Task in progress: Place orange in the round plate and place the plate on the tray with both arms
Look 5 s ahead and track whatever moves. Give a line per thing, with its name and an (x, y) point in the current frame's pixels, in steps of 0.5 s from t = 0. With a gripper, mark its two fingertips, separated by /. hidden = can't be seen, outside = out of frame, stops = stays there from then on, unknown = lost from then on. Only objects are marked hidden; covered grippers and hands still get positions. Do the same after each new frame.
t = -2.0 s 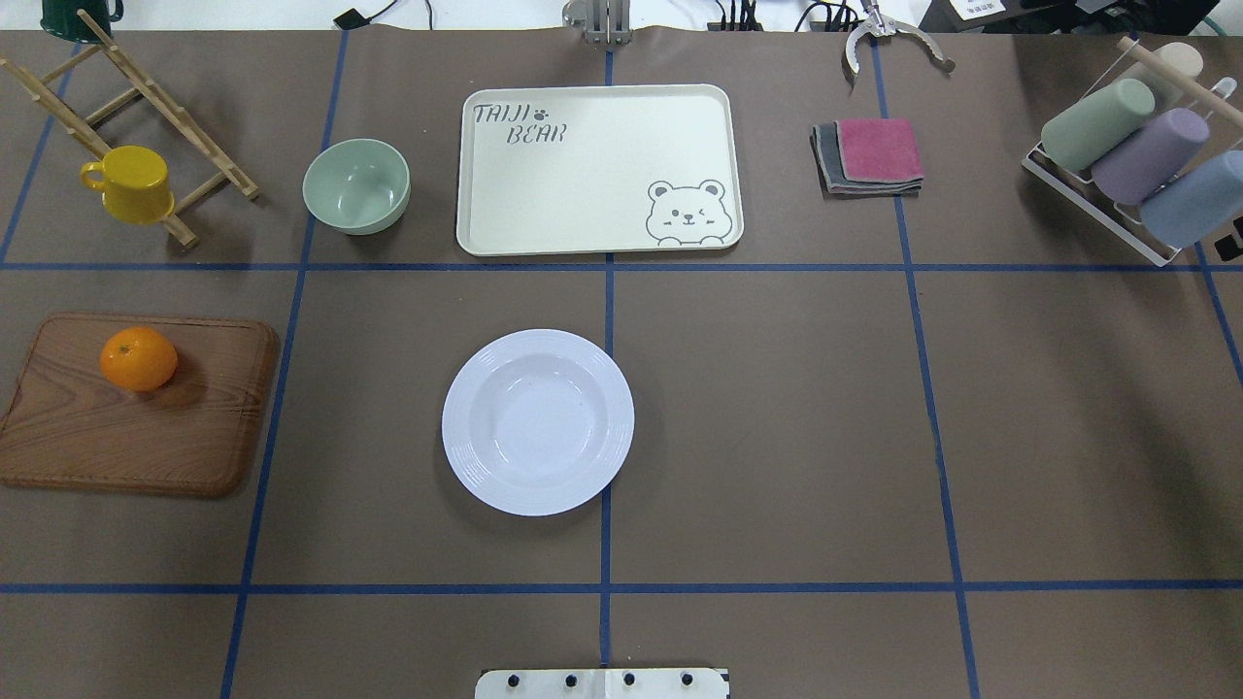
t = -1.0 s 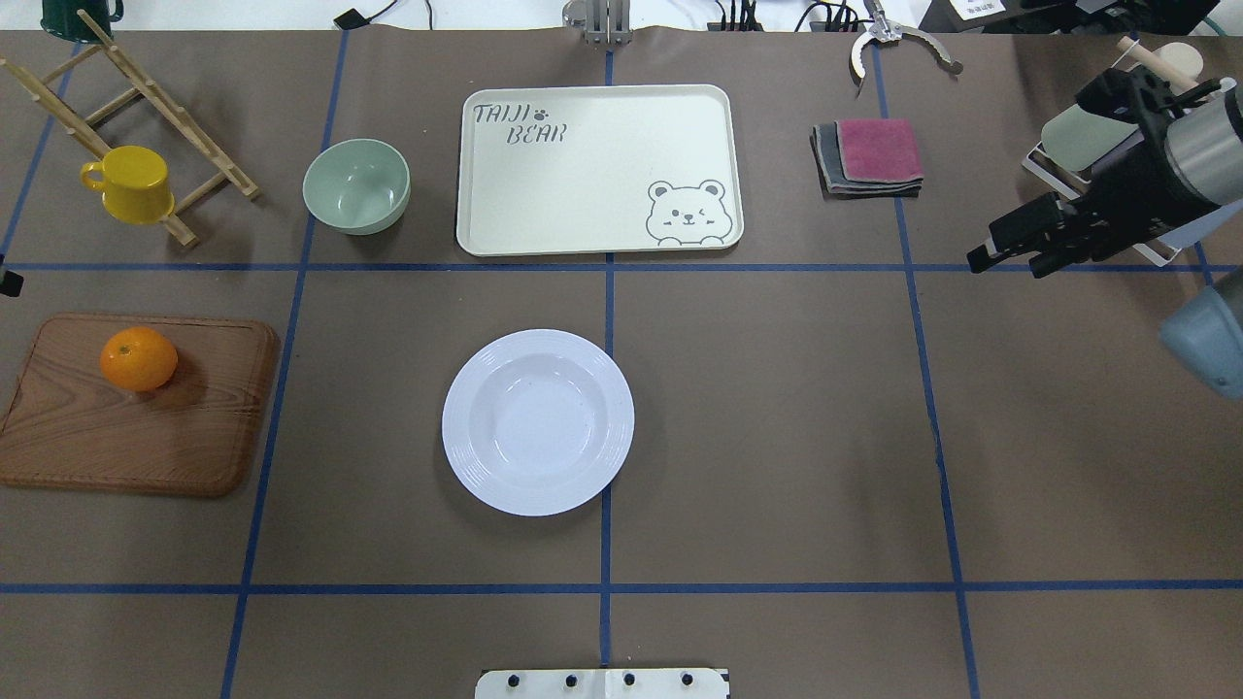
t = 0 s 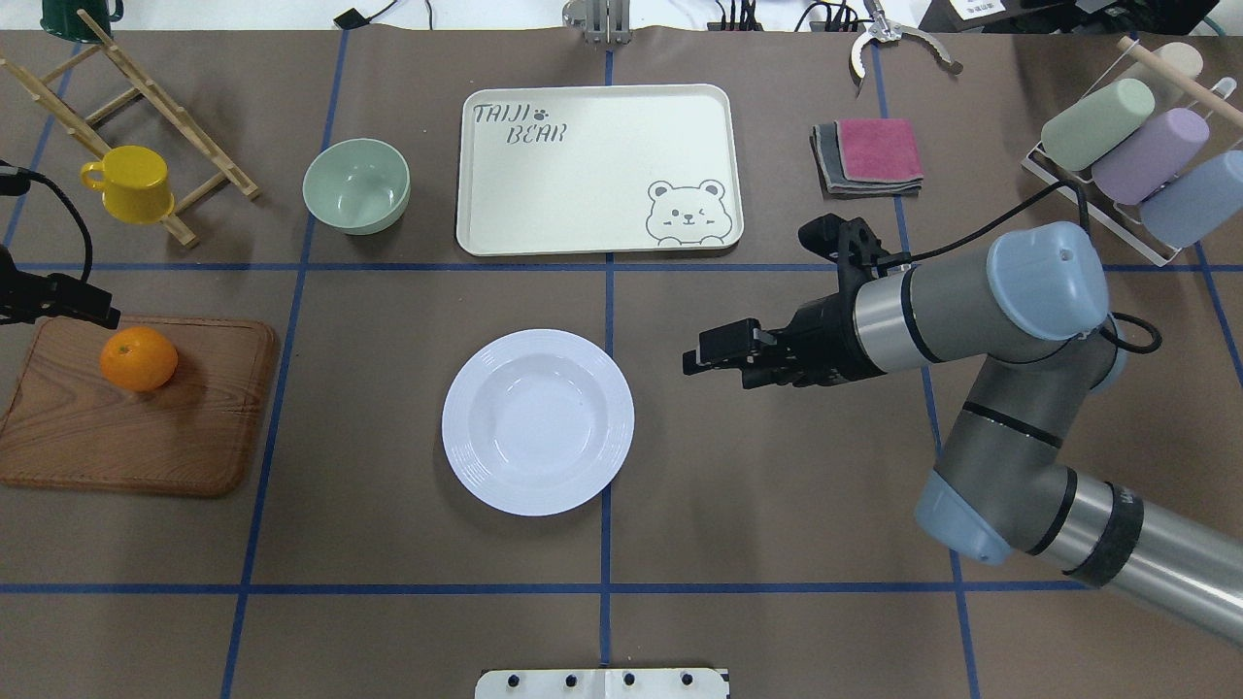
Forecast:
orange: (138, 359) (138, 359) (138, 359) (144, 359) (183, 336) (320, 311) (437, 344) (493, 388) (519, 412) (559, 404) (559, 393)
robot's left gripper: (55, 321)/(128, 326) (94, 330)/(165, 332) (108, 348)/(178, 349) (119, 354)/(182, 356) (158, 333)/(216, 333) (291, 300)/(355, 292) (408, 340)/(472, 330) (467, 386)/(533, 375) (469, 393)/(547, 380) (464, 380)/(544, 368) (445, 368)/(526, 355)
robot's right gripper: (665, 378)/(721, 392) (650, 395)/(706, 408) (647, 401)/(703, 414) (646, 403)/(703, 416) (638, 393)/(692, 406) (623, 377)/(671, 391) (615, 374)/(660, 388) (600, 387)/(644, 399) (598, 404)/(641, 415) (582, 418)/(624, 427) (571, 423)/(607, 431)

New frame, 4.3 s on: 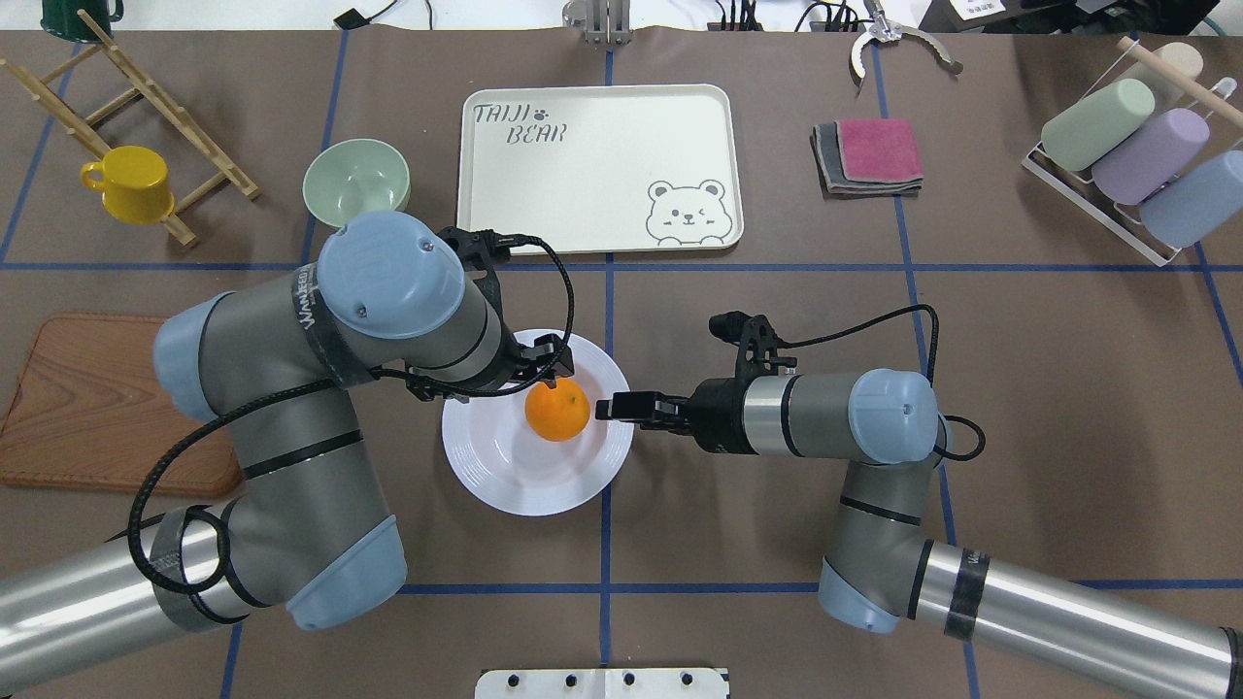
orange: (557, 408) (561, 396) (548, 387) (505, 408) (475, 398) (486, 284) (515, 199) (558, 145) (571, 163) stops
white round plate: (538, 421) (533, 421) (521, 418) (512, 410) (506, 382) (511, 294) (535, 217) (576, 156) (590, 172) (594, 180) (597, 186)
robot's left gripper: (466, 386)/(546, 374) (456, 370)/(536, 357) (435, 364)/(516, 353) (429, 354)/(510, 343) (395, 333)/(478, 325) (271, 268)/(354, 276) (175, 226)/(258, 245) (145, 214)/(228, 236) (142, 211)/(224, 234) (137, 209)/(221, 231) (130, 206)/(214, 228)
robot's right gripper: (589, 413)/(631, 423) (572, 423)/(613, 432) (570, 417)/(599, 425) (574, 403)/(578, 405) (568, 390)/(570, 392) (568, 325)/(569, 327) (600, 211)/(601, 213) (619, 179)/(620, 182) (625, 190)/(628, 196) (625, 199)/(638, 217) (638, 198)/(699, 229)

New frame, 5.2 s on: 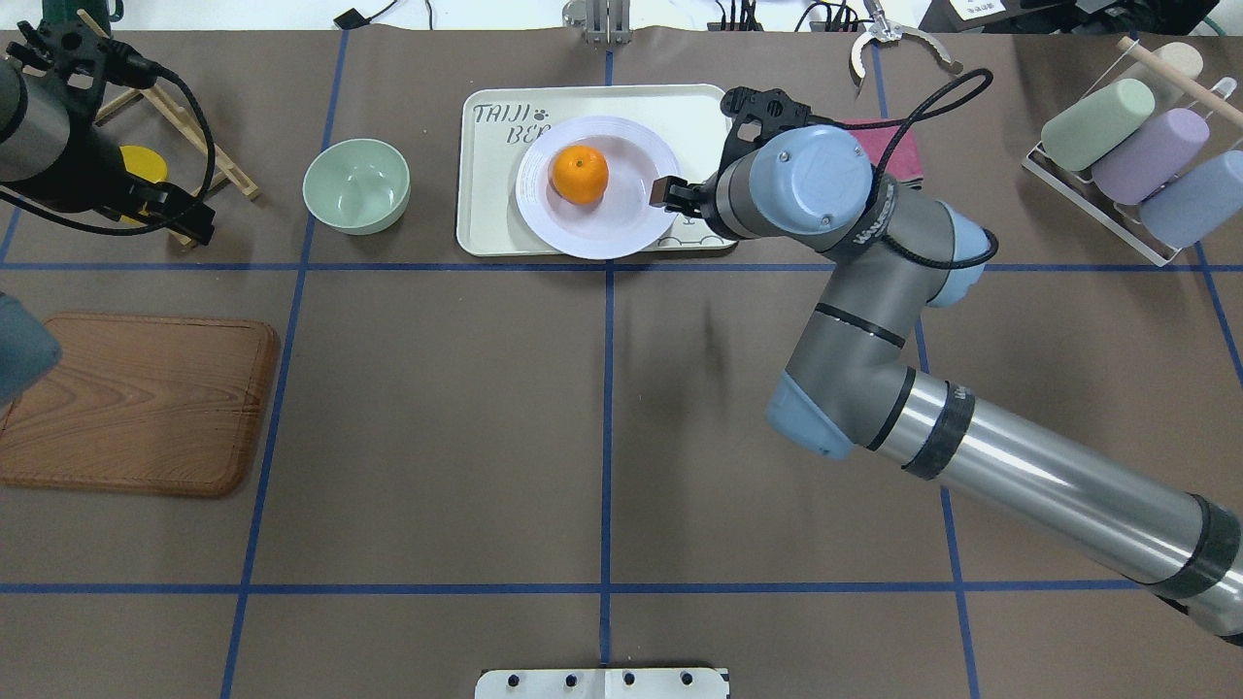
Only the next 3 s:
robot's left gripper: (120, 211)/(203, 234) (17, 228)/(101, 254) outside outside outside outside outside
robot's right gripper: (668, 202)/(736, 221) (815, 148)/(891, 148) (1027, 160)/(1103, 149) (1177, 220)/outside (1233, 257)/outside outside outside

